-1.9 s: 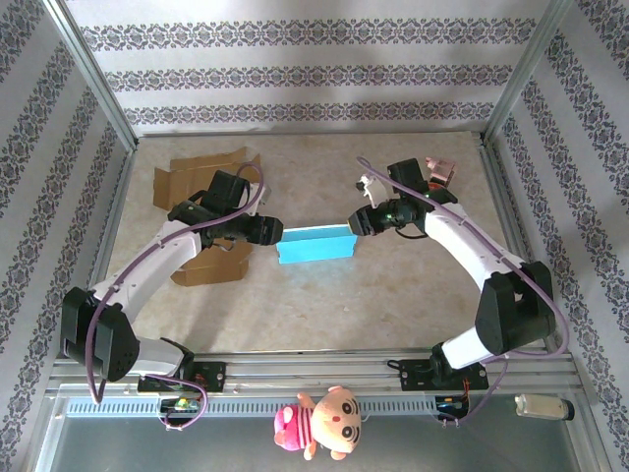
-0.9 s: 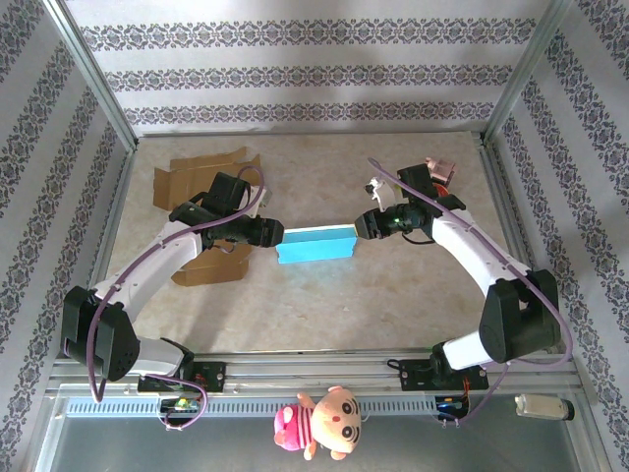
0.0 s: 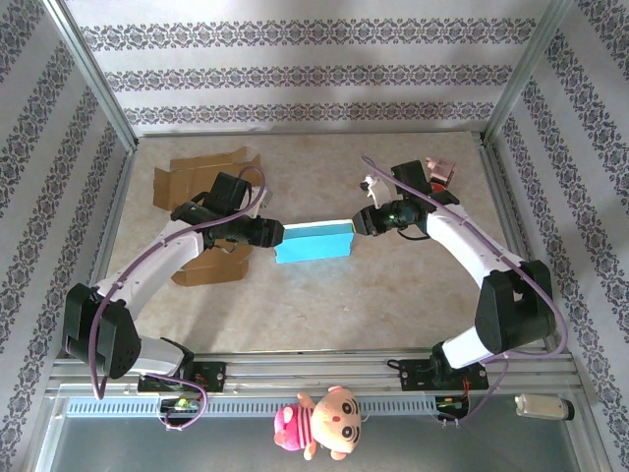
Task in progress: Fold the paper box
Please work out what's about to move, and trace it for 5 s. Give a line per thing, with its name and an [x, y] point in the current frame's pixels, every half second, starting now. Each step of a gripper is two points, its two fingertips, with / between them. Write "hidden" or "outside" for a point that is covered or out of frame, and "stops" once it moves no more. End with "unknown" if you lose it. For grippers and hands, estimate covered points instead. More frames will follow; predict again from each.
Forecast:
robot's left gripper: [263, 233]/[281, 236] [262, 232]/[274, 234] [266, 232]/[274, 233] [269, 229]/[275, 230] [271, 227]/[271, 227] [272, 226]/[272, 226] [271, 227]/[271, 227] [270, 228]/[270, 228] [270, 231]/[270, 231] [268, 242]/[271, 241] [262, 242]/[270, 241]
robot's right gripper: [353, 225]/[359, 222] [353, 224]/[355, 223] [352, 224]/[354, 223] [352, 224]/[354, 223] [350, 223]/[351, 222] [348, 221]/[350, 221] [348, 222]/[349, 222] [347, 223]/[348, 223] [347, 225]/[348, 224] [345, 231]/[351, 230] [337, 232]/[348, 230]

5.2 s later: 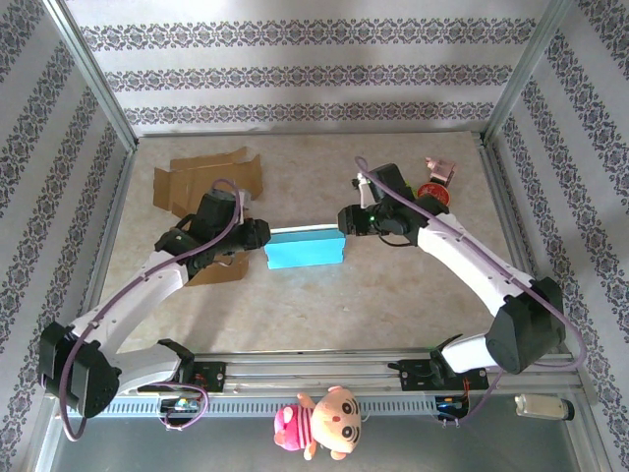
blue paper box: [305, 247] [305, 247] [306, 249] [305, 249] [304, 249] [303, 249] [303, 249] [303, 248] [303, 249] [304, 254] [311, 280]
robot's left gripper: [259, 234]/[268, 232] [253, 233]/[262, 229] [258, 243]/[261, 241] [253, 247]/[259, 243] [257, 238]/[267, 230] [260, 244]/[264, 241] [253, 237]/[267, 230] [259, 249]/[266, 244] [255, 246]/[266, 239] [263, 248]/[266, 246] [249, 282]/[266, 271]
robot's right gripper: [342, 223]/[354, 222] [342, 219]/[350, 221] [342, 227]/[346, 228] [342, 230]/[347, 231] [340, 230]/[345, 231] [340, 233]/[343, 233] [335, 219]/[346, 218] [341, 232]/[347, 233] [338, 227]/[347, 228] [338, 233]/[344, 233] [346, 270]/[372, 272]

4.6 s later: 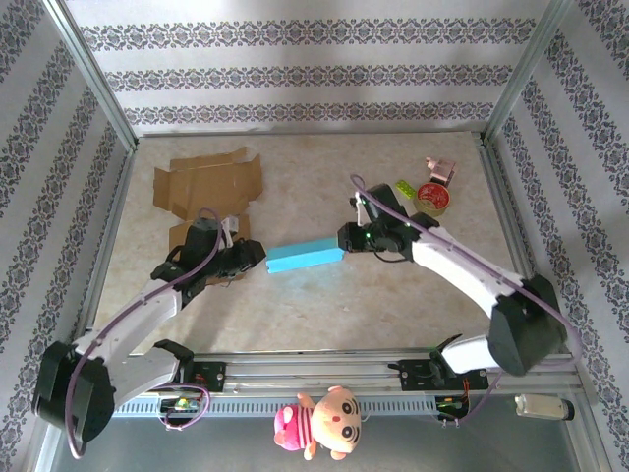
blue paper box: [305, 255] [312, 286] [326, 250] [342, 197] [352, 165] stops
brown cardboard box blank: [208, 213] [208, 213] [208, 213] [208, 213] [208, 214] [208, 216] [207, 217] [255, 232] [287, 261] [304, 259] [313, 252]
robot's left gripper: [262, 254]/[266, 252] [254, 292]/[272, 280] [287, 277]/[297, 271] [315, 170]/[326, 166] [289, 168]/[317, 161] [186, 212]/[219, 197] [183, 244]/[216, 229] [174, 229]/[201, 211] [221, 240]/[235, 228] [243, 211]/[244, 211] [283, 188]/[283, 188]
robot's right gripper: [341, 241]/[348, 241] [340, 275]/[366, 277] [344, 270]/[360, 274] [365, 175]/[381, 181] [352, 133]/[381, 138] [262, 157]/[285, 160] [259, 186]/[262, 186] [295, 188]/[295, 188] [333, 220]/[333, 220] [335, 202]/[355, 202] [339, 181]/[351, 157]

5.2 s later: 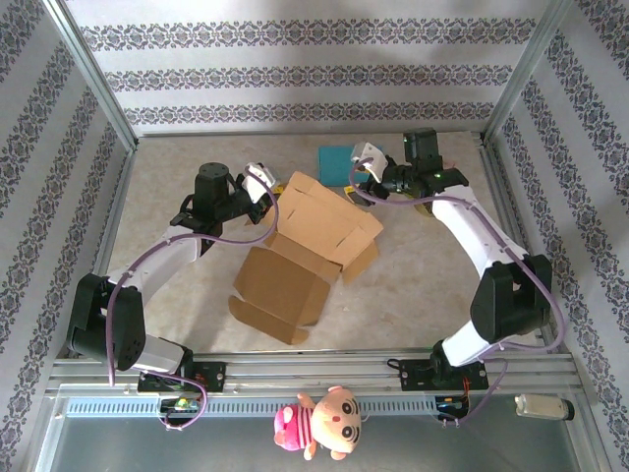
brown cardboard box blank: [305, 256] [298, 256] [300, 253] [308, 248] [315, 245] [321, 247] [325, 247] [324, 244] stops
robot's left gripper: [281, 188]/[281, 189] [281, 188]/[281, 188] [281, 187]/[281, 187] [277, 183]/[284, 191] [251, 175]/[264, 170] [277, 190]/[281, 185] [303, 206]/[305, 204] [299, 202]/[301, 200] [284, 235]/[289, 234] [292, 234]/[296, 233] [302, 229]/[307, 228]
robot's right gripper: [345, 190]/[353, 171] [335, 193]/[343, 180] [328, 200]/[338, 191] [334, 207]/[334, 207] [331, 197]/[331, 196] [330, 195]/[330, 194] [329, 193]/[329, 192] [331, 190]/[331, 188] stops

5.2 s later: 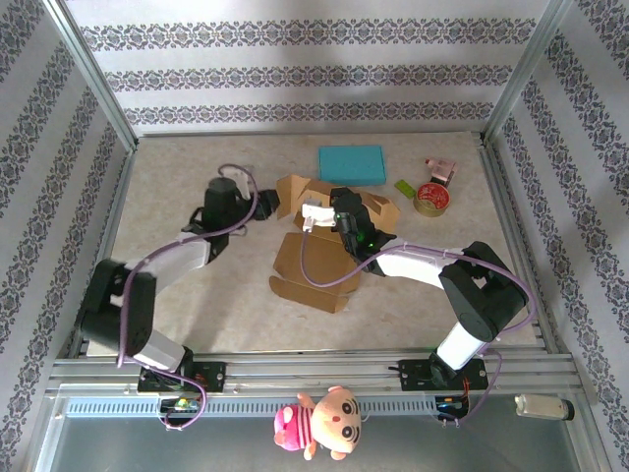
brown cardboard box blank: [328, 240] [328, 241] [336, 242] [318, 232] [322, 235] [320, 237] [318, 238] [316, 239] [313, 239] [311, 240] [307, 241]
robot's left gripper: [269, 196]/[279, 196] [272, 196]/[284, 201] [291, 210]/[291, 210] [291, 203]/[291, 203] [294, 216]/[294, 216] [297, 215]/[297, 215] [299, 215]/[299, 215] [299, 215]/[300, 215] [302, 215]/[302, 215] [304, 215]/[304, 215] [324, 224]/[327, 224]
robot's right gripper: [336, 193]/[336, 190] [336, 192]/[336, 190] [338, 187]/[339, 185] [330, 188]/[331, 185] [327, 208]/[329, 192] [317, 216]/[337, 183] [347, 169]/[373, 168] [343, 197]/[363, 200] [340, 195]/[361, 202] [333, 203]/[353, 208] [334, 204]/[349, 207]

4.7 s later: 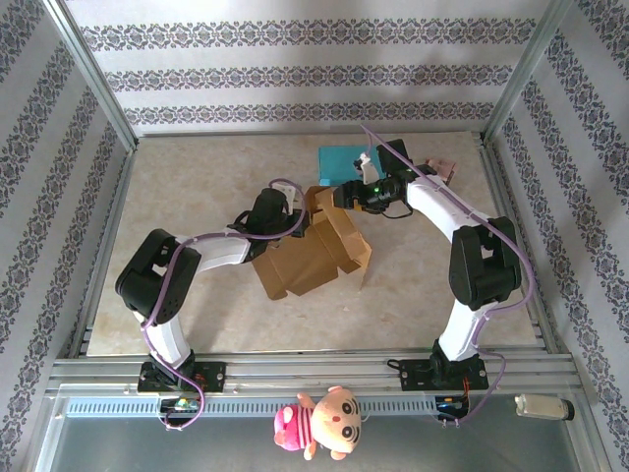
brown cardboard box blank: [309, 240] [306, 241] [306, 241] [306, 241] [306, 241] [300, 234] [293, 224] [300, 212] [316, 229] [354, 243] [376, 247]
robot's left gripper: [308, 217]/[308, 217] [320, 225]/[331, 227] [285, 197]/[299, 204] [301, 204]/[308, 215] [315, 203]/[319, 214] [322, 204]/[324, 209] [326, 190]/[332, 211] [331, 194]/[334, 203] [330, 209]/[330, 209] [342, 221]/[353, 232] [318, 195]/[333, 212]
robot's right gripper: [334, 204]/[351, 208] [334, 203]/[349, 206] [334, 202]/[349, 204] [333, 203]/[350, 205] [332, 204]/[348, 207] [329, 203]/[344, 207] [326, 205]/[338, 209] [328, 202]/[342, 207] [333, 187]/[347, 191] [327, 185]/[341, 188] [336, 173]/[352, 175]

